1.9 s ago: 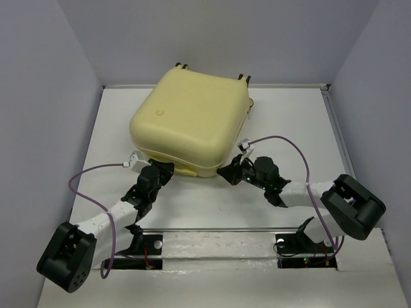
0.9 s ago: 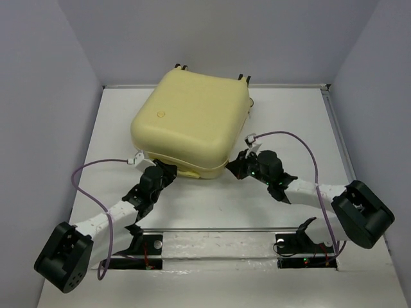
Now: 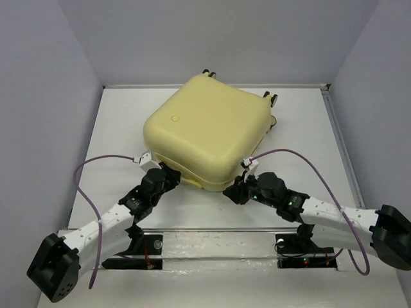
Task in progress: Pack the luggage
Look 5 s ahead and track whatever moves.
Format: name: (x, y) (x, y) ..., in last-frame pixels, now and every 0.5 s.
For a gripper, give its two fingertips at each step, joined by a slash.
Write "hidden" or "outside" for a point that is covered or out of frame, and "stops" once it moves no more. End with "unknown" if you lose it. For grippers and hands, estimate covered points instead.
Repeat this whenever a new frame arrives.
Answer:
pale yellow hard-shell suitcase: (209, 130) (208, 132) (207, 132) (209, 130) (214, 124) (216, 123) (214, 127) (216, 130) (221, 130) (226, 131) (230, 132)
robot's left gripper: (174, 174)/(179, 171) (172, 171)/(177, 170) (190, 177)/(193, 178) (198, 176)/(201, 177) (205, 169)/(207, 170) (170, 117)/(191, 113) (149, 104)/(166, 96) (157, 111)/(170, 100) (149, 125)/(161, 116) (161, 132)/(173, 124) (171, 141)/(183, 135)
robot's right gripper: (222, 190)/(225, 188) (231, 186)/(238, 182) (228, 183)/(234, 178) (227, 185)/(227, 185) (216, 186)/(216, 186) (209, 185)/(209, 185) (213, 194)/(213, 194) (208, 194)/(208, 194) (194, 189)/(194, 189) (190, 174)/(190, 173) (197, 203)/(211, 187)

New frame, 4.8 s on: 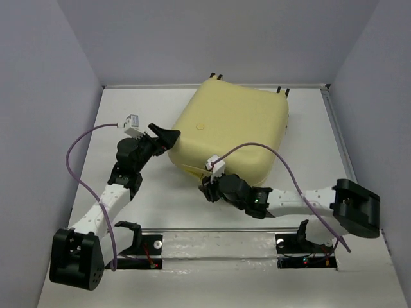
pale yellow hard-shell suitcase: (230, 132) (231, 134) (235, 134) (229, 132) (225, 130) stops
robot's left gripper: (167, 138)/(179, 132) (171, 141)/(183, 135) (177, 142)/(190, 137) (203, 165)/(216, 164) (198, 160)/(214, 158) (154, 114)/(170, 106) (151, 122)/(163, 109) (158, 118)/(168, 104) (161, 112)/(166, 102) (158, 98)/(163, 88) (156, 89)/(161, 80)
robot's right gripper: (197, 188)/(202, 183) (237, 137)/(259, 132) (273, 113)/(290, 119) (251, 88)/(263, 90) (233, 75)/(242, 78) (261, 83)/(261, 82) (254, 154)/(259, 150) (253, 163)/(257, 159) (252, 167)/(256, 163) (248, 171)/(256, 166) (249, 172)/(257, 168)

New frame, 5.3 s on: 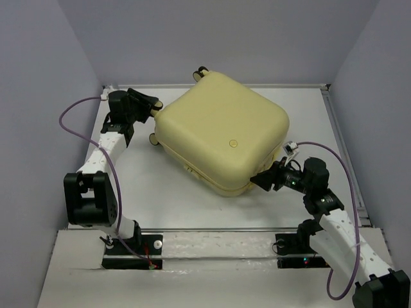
pale yellow hard-shell suitcase: (222, 132) (222, 132) (222, 132) (222, 132) (222, 132) (218, 130) (207, 123) stops
robot's left gripper: (153, 108)/(158, 98) (153, 111)/(158, 99) (135, 105)/(148, 91) (172, 173)/(179, 170) (187, 186)/(193, 183) (187, 182)/(193, 180) (188, 183)/(194, 181) (188, 180)/(194, 179) (185, 175)/(191, 174) (184, 171)/(191, 170) (188, 172)/(195, 171)
robot's right gripper: (250, 176)/(257, 173) (260, 171)/(268, 170) (265, 165)/(268, 165) (263, 161)/(267, 161) (271, 167)/(278, 171) (256, 170)/(259, 172) (249, 163)/(253, 164) (245, 163)/(250, 161) (242, 160)/(247, 157) (239, 159)/(243, 155) (238, 158)/(238, 157)

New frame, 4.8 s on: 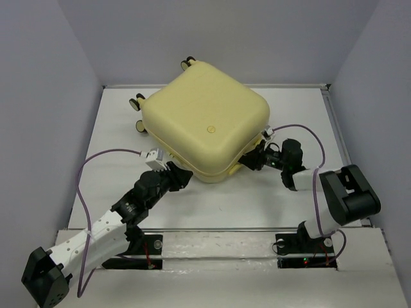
pale yellow hard-shell suitcase: (205, 121) (206, 121) (213, 117) (217, 117) (216, 119) (216, 120) (215, 122) (206, 128) (193, 133) (193, 125) (193, 127)
robot's left gripper: (185, 172)/(192, 171) (193, 172)/(199, 171) (201, 166)/(206, 166) (156, 124)/(175, 118) (149, 103)/(164, 92) (154, 94)/(167, 82) (157, 89)/(164, 81) (135, 110)/(140, 101) (115, 137)/(120, 127) (129, 146)/(134, 136) (124, 136)/(135, 130)
robot's right gripper: (238, 158)/(240, 156) (235, 164)/(235, 164) (214, 181)/(214, 181) (205, 178)/(205, 178) (207, 184)/(208, 184) (207, 185)/(207, 185) (205, 186)/(205, 186) (215, 186)/(216, 186) (215, 196)/(215, 196) (244, 157)/(245, 157) (244, 164)/(244, 164)

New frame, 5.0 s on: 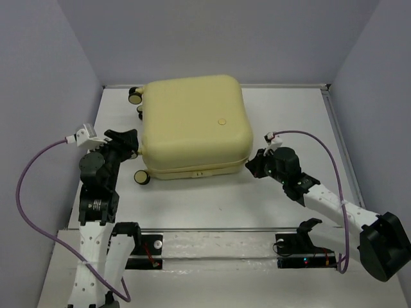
pale yellow hard-shell suitcase: (193, 127) (191, 127) (191, 128) (190, 124) (188, 124) (187, 124) (187, 124) (187, 124) (187, 126) (187, 128) (185, 128)
robot's left gripper: (124, 136)/(135, 130) (214, 171)/(217, 173) (232, 177)/(235, 179) (233, 175)/(235, 175) (193, 154)/(211, 157) (112, 142)/(127, 128) (119, 140)/(129, 125) (122, 135)/(126, 122) (118, 128)/(123, 115) (119, 135)/(126, 123) (121, 138)/(126, 127)
robot's right gripper: (244, 164)/(244, 164) (242, 166)/(242, 166) (244, 169)/(245, 169) (232, 172)/(232, 172) (226, 174)/(226, 174) (224, 176)/(224, 176) (224, 177)/(224, 177) (224, 177)/(225, 177) (224, 178)/(224, 178) (224, 179)/(224, 179) (219, 181)/(219, 181)

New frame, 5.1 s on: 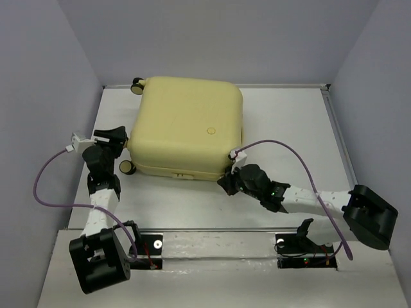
pale yellow hard-shell suitcase: (184, 128) (203, 122) (217, 124) (206, 123) (221, 123) (233, 117) (237, 119) (237, 125) (235, 133) stops
robot's left gripper: (119, 138)/(124, 127) (141, 138)/(147, 130) (171, 146)/(177, 140) (152, 142)/(159, 134) (193, 150)/(202, 147) (205, 142)/(215, 139) (203, 145)/(214, 144) (201, 141)/(217, 142) (149, 120)/(163, 116) (158, 128)/(175, 128) (163, 126)/(175, 126)
robot's right gripper: (216, 181)/(216, 181) (246, 162)/(246, 162) (224, 172)/(224, 172) (196, 172)/(196, 171) (232, 168)/(232, 168) (214, 175)/(214, 175) (204, 173)/(204, 173) (209, 178)/(209, 178) (216, 193)/(216, 193) stops

